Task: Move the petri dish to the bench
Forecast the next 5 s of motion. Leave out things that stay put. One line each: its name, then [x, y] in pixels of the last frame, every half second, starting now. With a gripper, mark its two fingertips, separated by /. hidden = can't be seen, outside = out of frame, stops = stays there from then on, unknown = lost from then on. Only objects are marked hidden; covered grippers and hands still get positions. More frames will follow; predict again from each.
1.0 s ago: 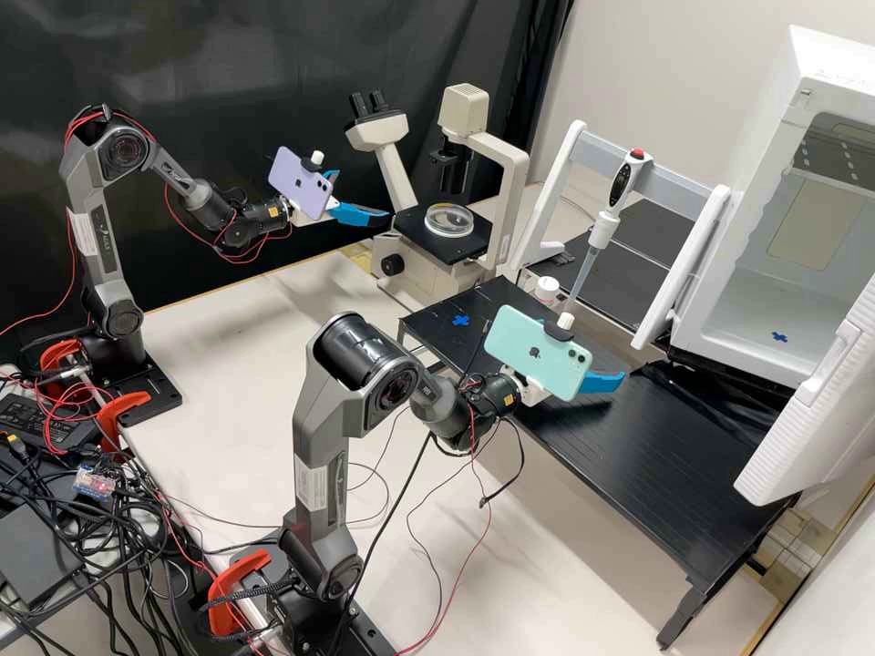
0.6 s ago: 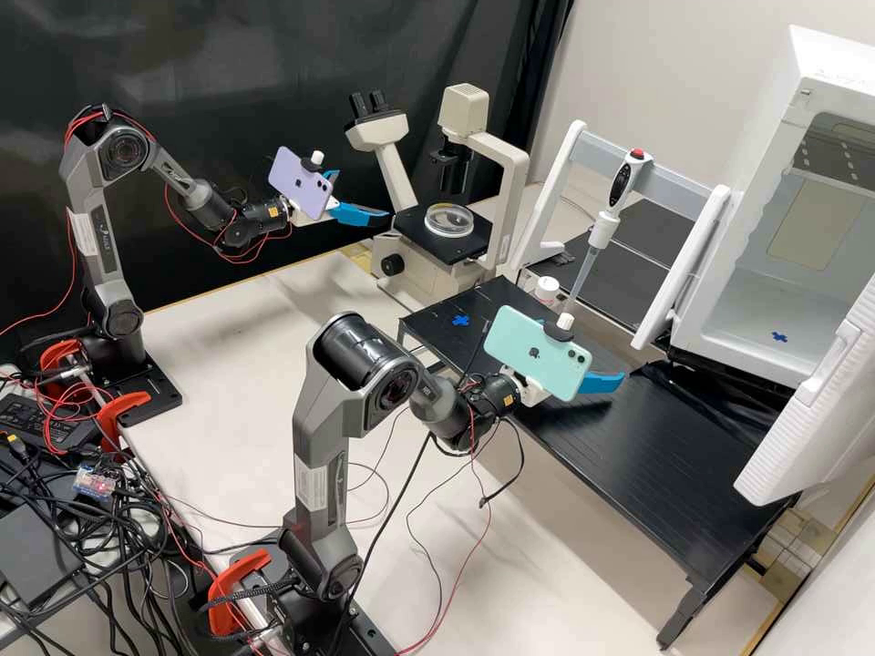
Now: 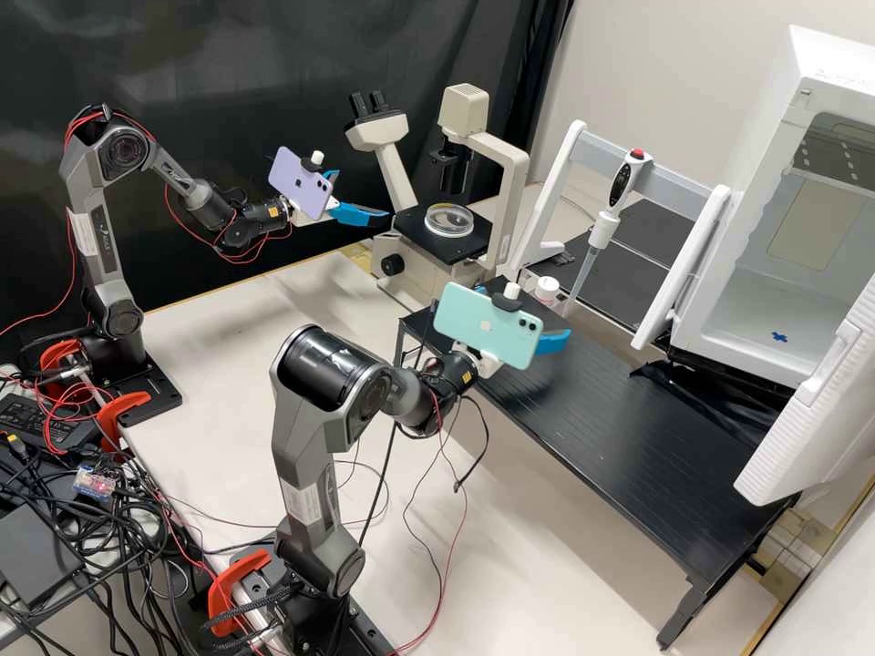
robot's right gripper: [567, 333]/[483, 290] [513, 261]/[425, 237] [481, 223]/[396, 214] [479, 211]/[397, 197] [484, 210]/[405, 195] [492, 228]/[416, 212] [474, 235]/[431, 224] [470, 235]/[426, 225] [471, 236]/[427, 225] stops

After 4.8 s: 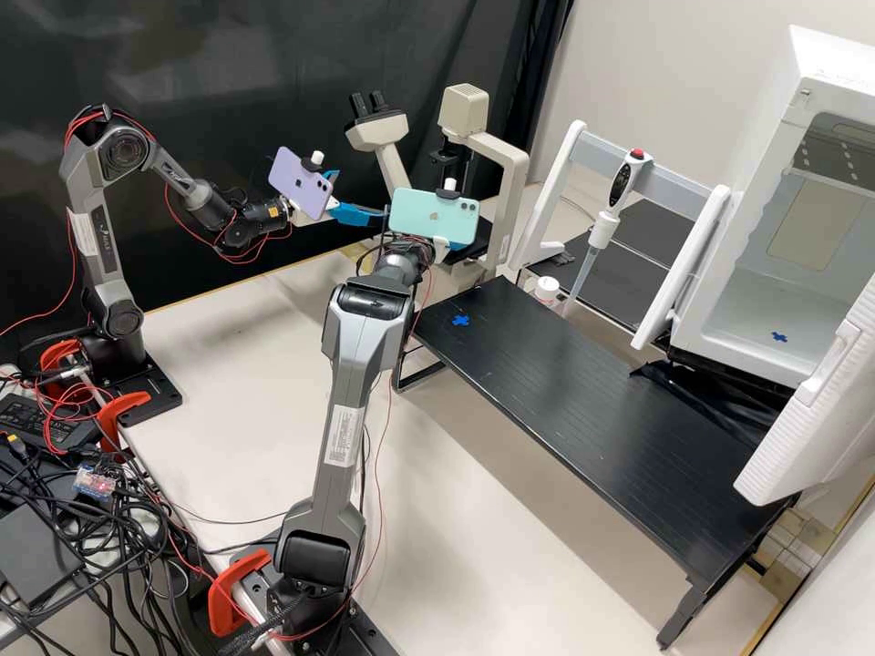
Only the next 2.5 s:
robot's right gripper: [467, 247]/[423, 235] [470, 239]/[423, 225] [490, 270]/[440, 256] [501, 316]/[452, 300] [515, 329]/[430, 301] [522, 330]/[433, 302]

